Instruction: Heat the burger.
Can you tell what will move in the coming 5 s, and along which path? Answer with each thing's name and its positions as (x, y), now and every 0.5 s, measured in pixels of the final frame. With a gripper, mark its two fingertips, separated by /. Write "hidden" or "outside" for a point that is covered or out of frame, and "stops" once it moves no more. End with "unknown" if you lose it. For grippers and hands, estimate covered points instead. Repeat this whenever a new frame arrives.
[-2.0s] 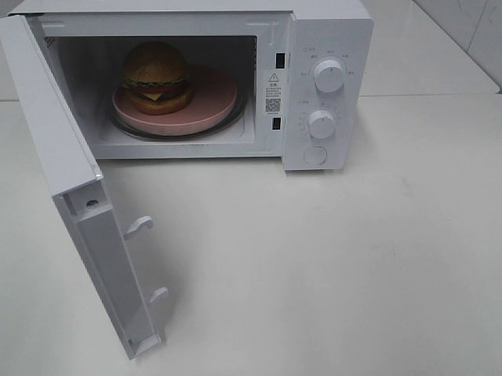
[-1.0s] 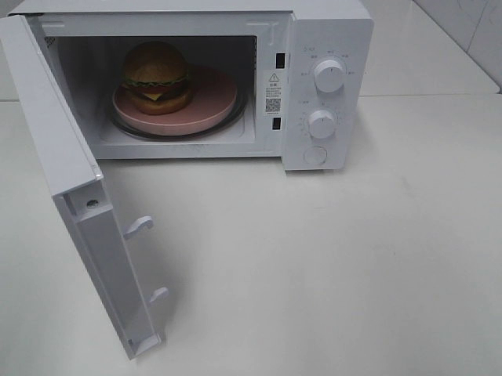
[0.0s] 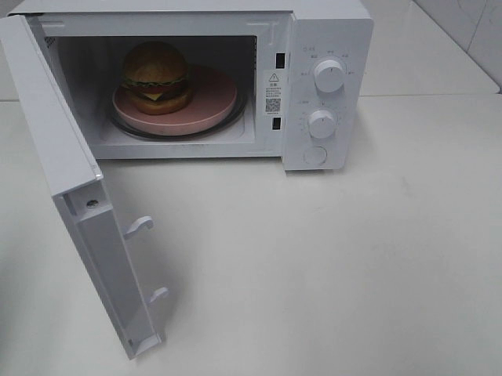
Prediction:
white microwave door: (72, 166) (72, 166) (72, 166) (75, 165) (101, 156) (135, 140) (153, 119) (156, 105) (158, 98) stops
left gripper: outside outside outside (39, 149)/(45, 163) (71, 155)/(74, 168) (118, 139)/(122, 151) (154, 101)/(158, 113) (177, 75)/(182, 85) (202, 63)/(207, 72) (214, 68)/(221, 77) (206, 84)/(217, 91)

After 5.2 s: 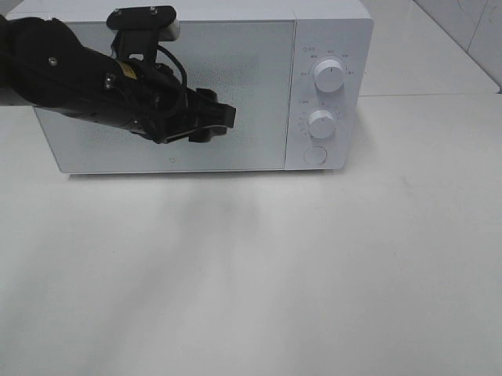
left gripper: (202, 91)/(215, 97) (155, 140)/(191, 154) (24, 174)/(108, 177) outside outside outside outside outside outside outside outside

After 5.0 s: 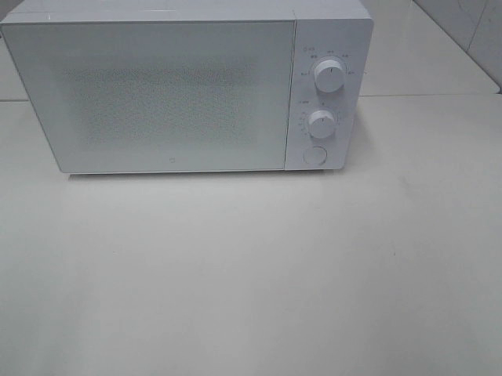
right gripper: outside outside outside outside outside (447, 118)/(496, 124) (400, 143)/(469, 149) (358, 135)/(428, 138) (329, 126)/(392, 128) (299, 117)/(357, 118) (295, 118)/(352, 119)

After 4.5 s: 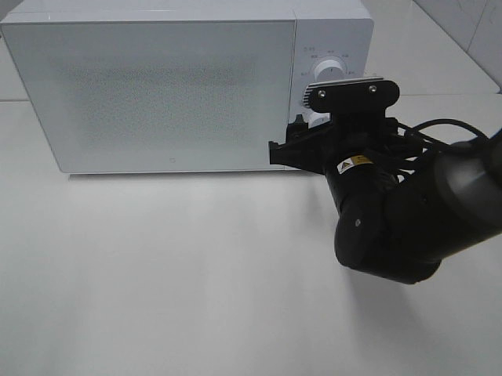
right gripper: (299, 117)/(357, 118) (295, 118)/(352, 119) (292, 118)/(348, 119) (297, 119)/(344, 120) (308, 120)/(335, 123) (313, 116)/(330, 129) (318, 112)/(324, 135) (321, 110)/(320, 137) (323, 110)/(318, 137) (321, 108)/(315, 140) (310, 100)/(305, 156)

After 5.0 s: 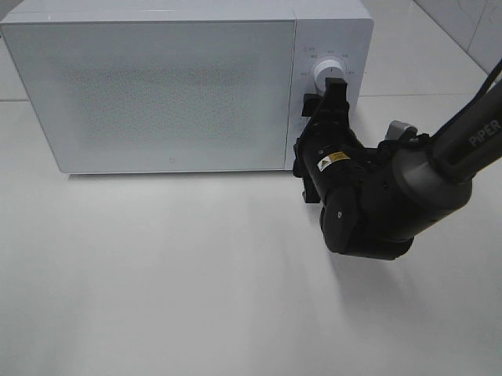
right gripper: (311, 99)/(304, 155) (304, 115)/(318, 168) (301, 128)/(311, 175) (301, 150)/(295, 196) (298, 179)/(315, 231) (349, 157)/(375, 223) outside outside outside outside outside

